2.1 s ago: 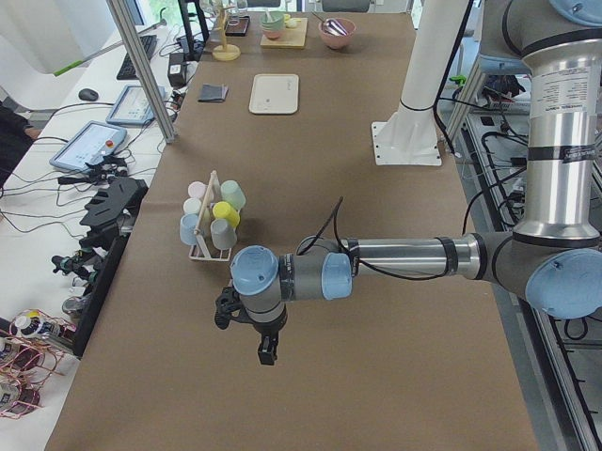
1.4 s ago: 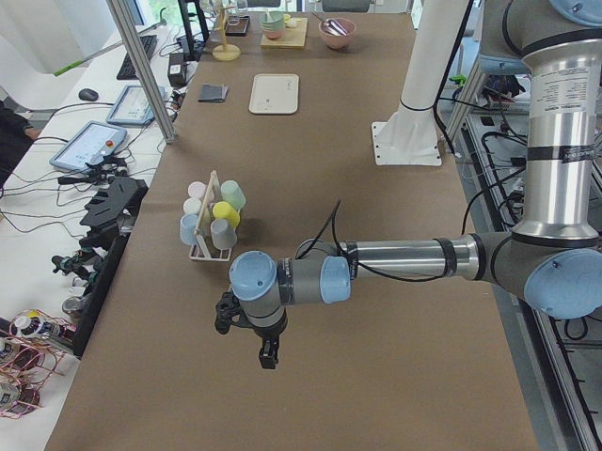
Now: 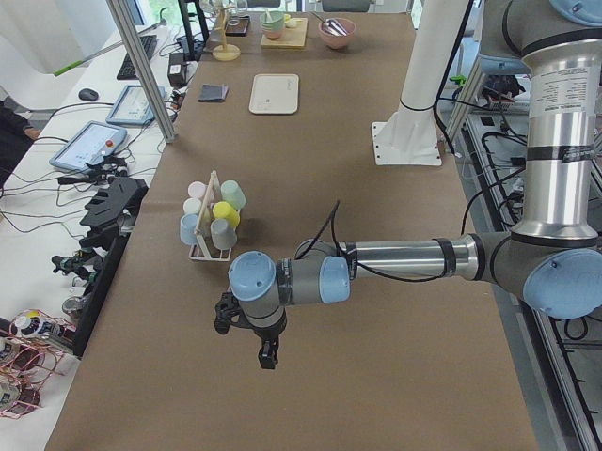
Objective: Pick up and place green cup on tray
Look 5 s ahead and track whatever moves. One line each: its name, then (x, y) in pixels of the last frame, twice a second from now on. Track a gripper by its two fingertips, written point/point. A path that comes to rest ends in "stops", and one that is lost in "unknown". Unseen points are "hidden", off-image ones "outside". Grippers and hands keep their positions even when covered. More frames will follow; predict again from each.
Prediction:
robot's left gripper: (274, 360)/(280, 324) (273, 359)/(279, 323) (270, 357)/(277, 321) (267, 348)/(274, 313) (258, 311)/(262, 278) (255, 255)/(255, 225) (256, 205)/(258, 181) (259, 177)/(266, 155) (257, 175)/(277, 165) (263, 173)/(286, 178) (263, 166)/(282, 184)
robot's right gripper: outside outside outside (292, 7)/(292, 0) (276, 28)/(277, 21) (270, 51)/(271, 45) (266, 65)/(267, 59) (269, 76)/(269, 69) (274, 77)/(274, 72) stops

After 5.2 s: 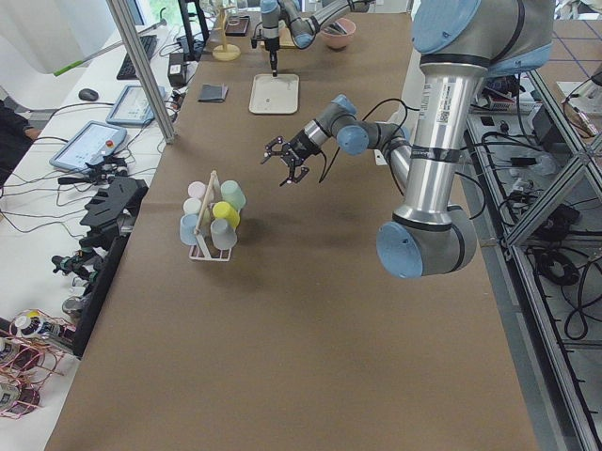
pale green cup: (233, 195) (233, 195) (233, 195) (233, 195) (233, 195) (233, 195) (233, 195) (233, 195) (232, 193) (227, 187) (222, 182)
cream rectangular tray: (275, 94) (275, 94) (275, 94) (274, 93) (273, 92) (278, 103) (288, 123) (293, 132) (295, 135) (291, 135) (287, 136)
robot's left gripper: (263, 165)/(280, 185) (255, 167)/(267, 189) (256, 176)/(265, 196) (254, 182)/(263, 201) (252, 186)/(260, 204) (246, 187)/(254, 205) (238, 190)/(247, 208) (234, 188)/(242, 206) (232, 190)/(240, 207) (228, 189)/(233, 202) (221, 180)/(225, 192)
robot's right gripper: (276, 76)/(276, 74) (276, 77)/(276, 74) (276, 76)/(276, 75) (275, 76)/(275, 76) (273, 73)/(273, 72) (275, 78)/(275, 78) (292, 99)/(292, 98) (296, 111)/(296, 110) (290, 110)/(290, 109) stops

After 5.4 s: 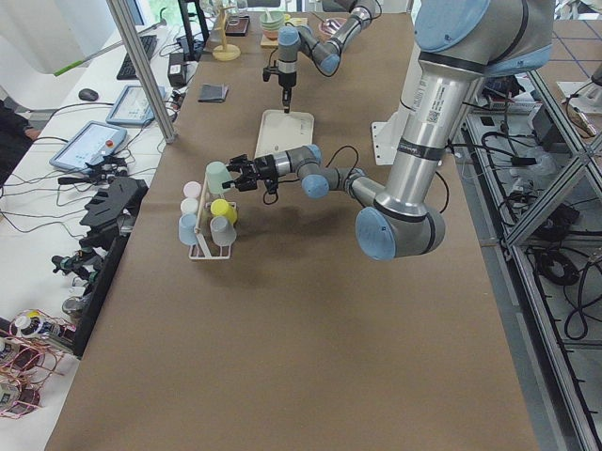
pale green cup: (218, 178) (223, 164) (229, 151) (250, 135) (269, 122) (272, 125) (275, 127) (279, 128) (283, 130) (285, 133) (286, 135)
robot's left gripper: (219, 173)/(223, 186) (224, 167)/(227, 182) (229, 142)/(231, 160) (242, 125)/(249, 140) (264, 119)/(278, 121) (275, 117)/(289, 113) (274, 127)/(288, 121) (276, 131)/(289, 125) (279, 129)/(292, 123) (277, 130)/(296, 121) (272, 121)/(291, 112)
robot's right gripper: (288, 114)/(288, 113) (289, 114)/(289, 114) (289, 116)/(290, 112) (286, 112)/(287, 105) (280, 95)/(280, 85) (274, 73)/(273, 62) (276, 47)/(275, 37) (291, 24)/(290, 15) (309, 8)/outside stops

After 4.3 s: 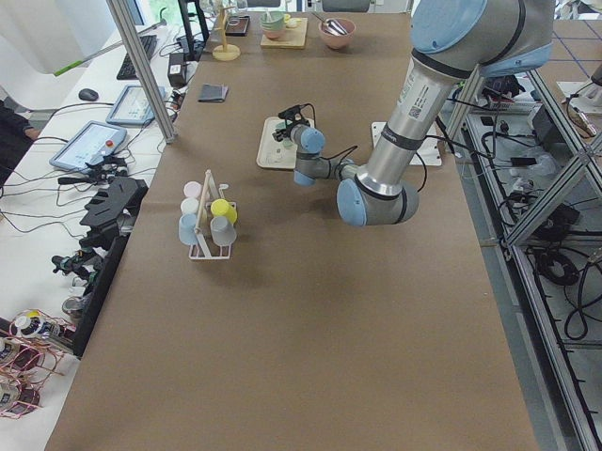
robot's left gripper: (279, 131)/(294, 123) (275, 126)/(294, 118) (264, 109)/(284, 100) (237, 94)/(255, 85) (191, 131)/(212, 126) (174, 171)/(191, 155) (196, 237)/(205, 211) (247, 292)/(245, 262) (264, 318)/(259, 288) (264, 331)/(261, 299) (261, 327)/(257, 294)

